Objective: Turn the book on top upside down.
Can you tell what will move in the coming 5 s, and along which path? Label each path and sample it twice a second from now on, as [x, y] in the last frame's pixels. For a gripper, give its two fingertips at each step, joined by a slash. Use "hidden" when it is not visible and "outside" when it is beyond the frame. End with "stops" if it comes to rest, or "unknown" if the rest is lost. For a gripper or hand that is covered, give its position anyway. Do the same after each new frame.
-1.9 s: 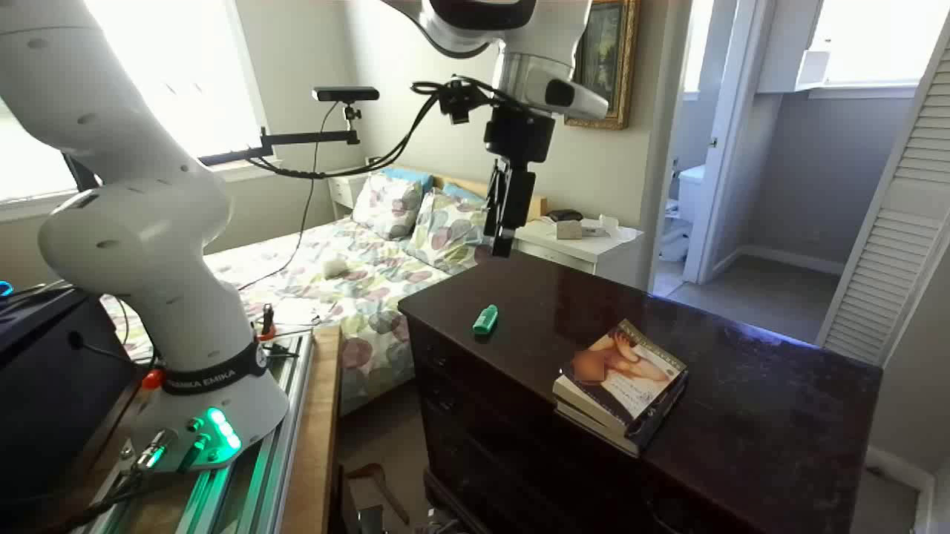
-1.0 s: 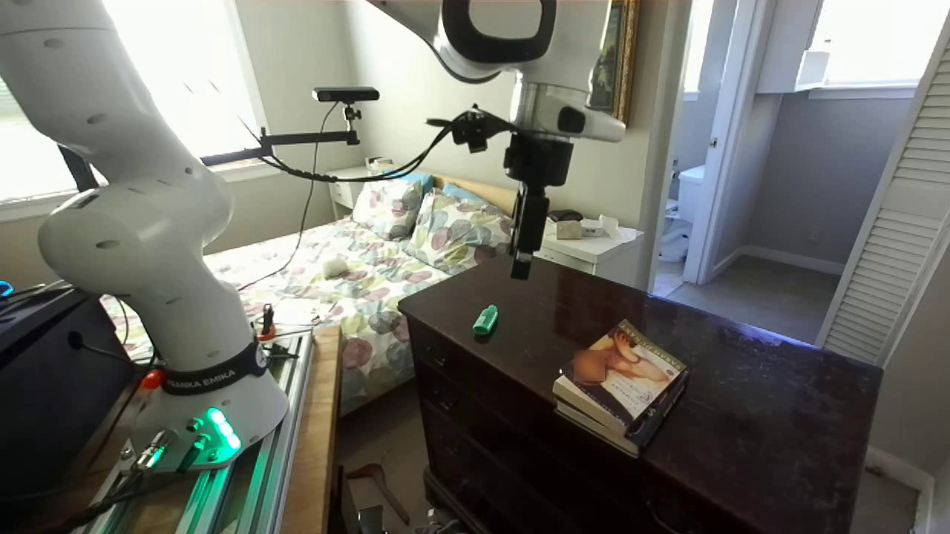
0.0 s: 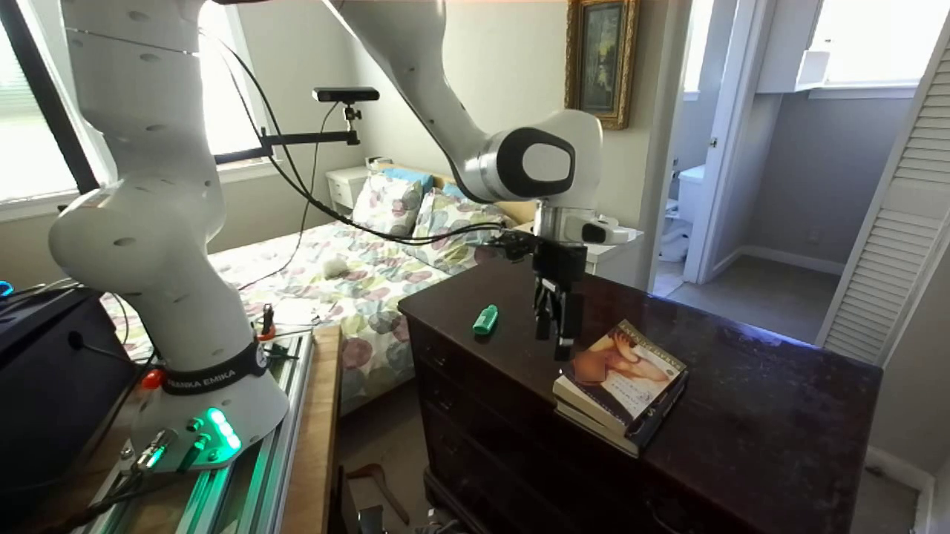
gripper: [562, 360]/[544, 341] [568, 375]/[549, 361] [571, 384]/[554, 374] [579, 391]/[562, 380] [581, 397]/[563, 385] [583, 379]/[564, 367] [587, 354]/[567, 339] [603, 378]/[593, 365] [596, 381]/[595, 379] [595, 379]/[595, 379] [588, 377]/[588, 376]

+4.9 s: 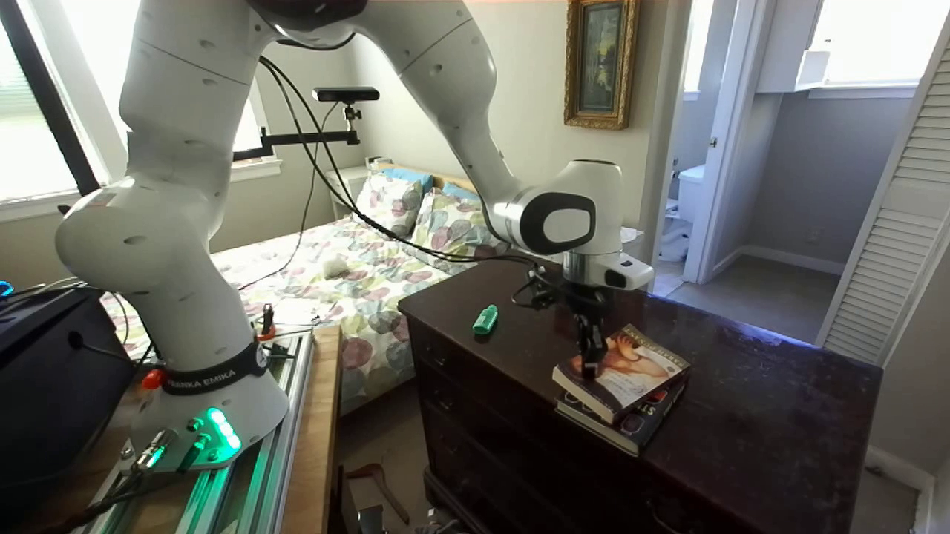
paperback book with orange portrait cover and purple back: [620, 375] [619, 372] [619, 372] [619, 372] [619, 372] [619, 372] [624, 375] [628, 378] [620, 368] [605, 346] [580, 328]
gripper: [589, 377]/[589, 377] [582, 361]/[577, 351] [562, 347]/[550, 330] [566, 354]/[550, 343] [573, 365]/[557, 358] [576, 374]/[561, 370] [576, 381]/[566, 379] [575, 379]/[570, 377] [570, 374]/[566, 372] [557, 335]/[552, 330] [556, 295]/[551, 287]

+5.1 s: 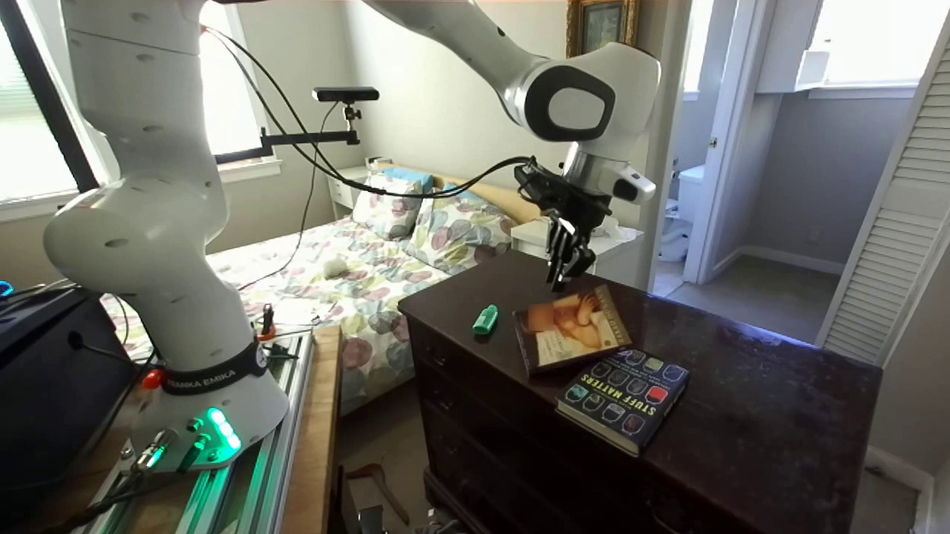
gripper: [558, 293]/[552, 285] [562, 302]/[555, 291] [569, 316]/[554, 293] [570, 322]/[549, 304] [564, 322]/[541, 307] [555, 322]/[532, 310] [552, 329]/[529, 320] [549, 327]/[525, 319] [547, 335]/[525, 327] [547, 337]/[536, 333] [554, 329]/[549, 327]

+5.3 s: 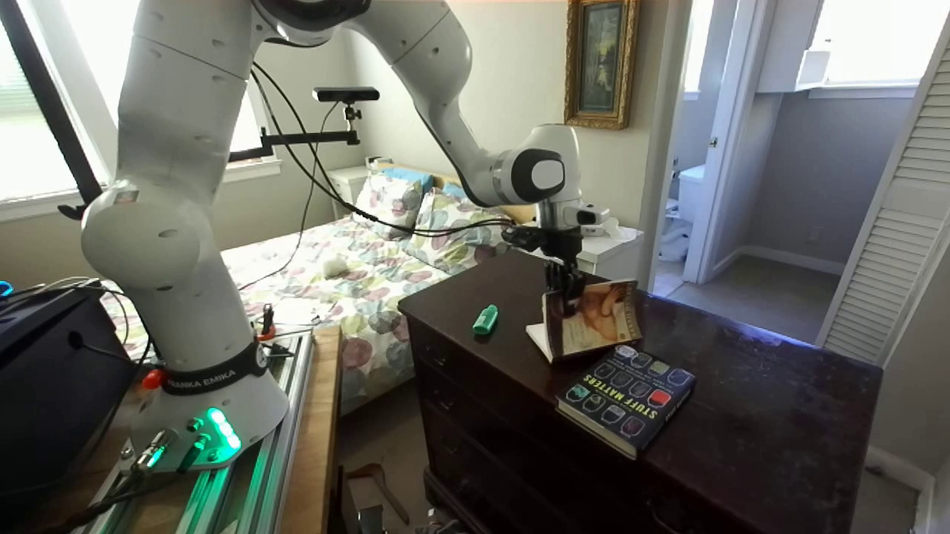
paperback book with orange portrait cover and purple back: [586, 322] [606, 312] [626, 302] [636, 305] [646, 314] [653, 318] [655, 317] [652, 329] [634, 353] [630, 368] [629, 371]
gripper: [569, 316]/[565, 313] [604, 291]/[601, 288] [618, 271]/[614, 269] [610, 283]/[604, 283] [632, 295]/[625, 298] [641, 291]/[633, 296] [653, 281]/[645, 288] [636, 310]/[630, 317] [621, 333]/[614, 340] [609, 337]/[596, 350] [592, 322]/[565, 340]

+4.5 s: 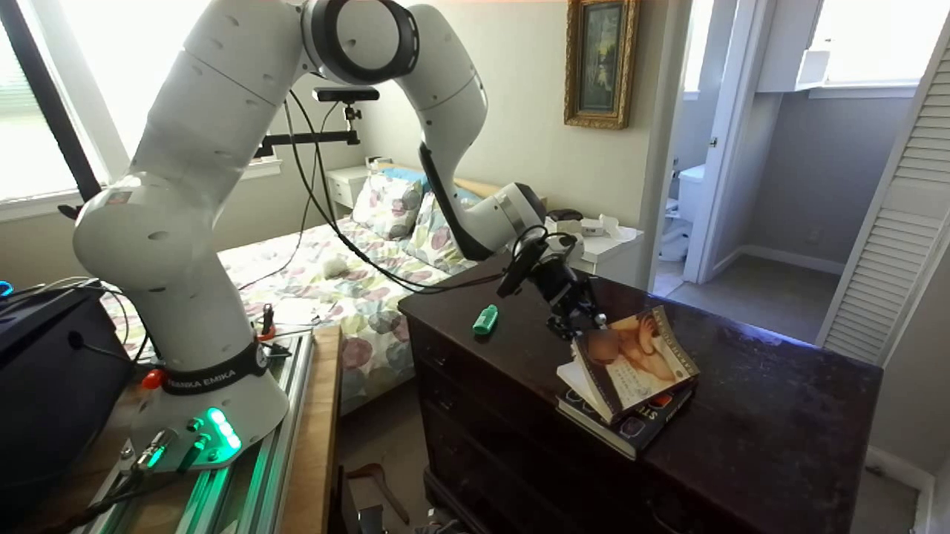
paperback book with orange portrait cover and purple back: [629, 369] [629, 371] [628, 374] [628, 375] [628, 377] [628, 375] [612, 336] [606, 330] [601, 329] [593, 346] [601, 356]
gripper: [608, 336]/[593, 350] [591, 322]/[564, 339] [585, 344]/[558, 353] [591, 360]/[564, 366] [594, 370]/[576, 375] [590, 369]/[581, 371] [583, 322]/[575, 320] [573, 307]/[567, 299] [576, 314]/[569, 303] [561, 347]/[554, 333] [577, 361]/[569, 348]

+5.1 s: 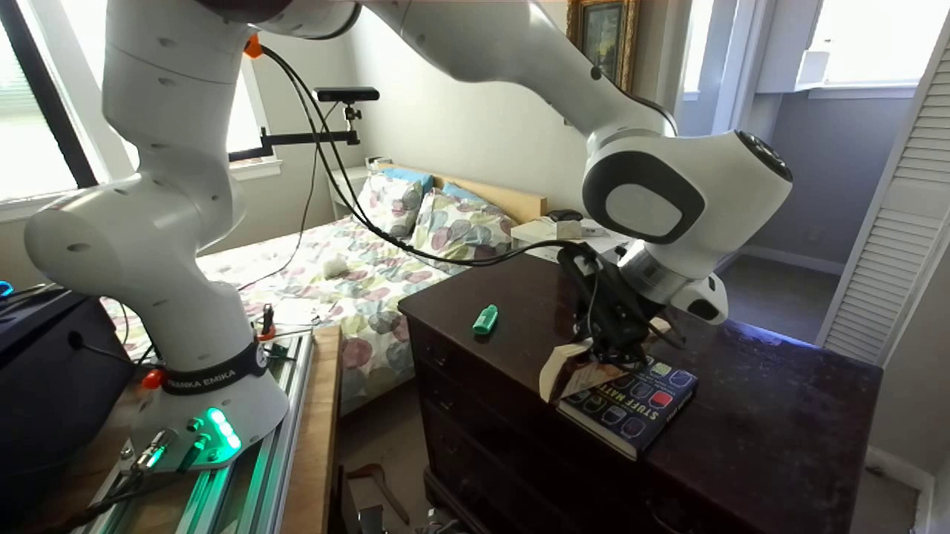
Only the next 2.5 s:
paperback book with orange portrait cover and purple back: [604, 357] [613, 366] [628, 377] [635, 390] stops
gripper: [581, 364]/[573, 350] [595, 375]/[586, 361] [613, 404]/[605, 389] [645, 424]/[627, 393] [644, 392]/[627, 354] [615, 352]/[609, 328]

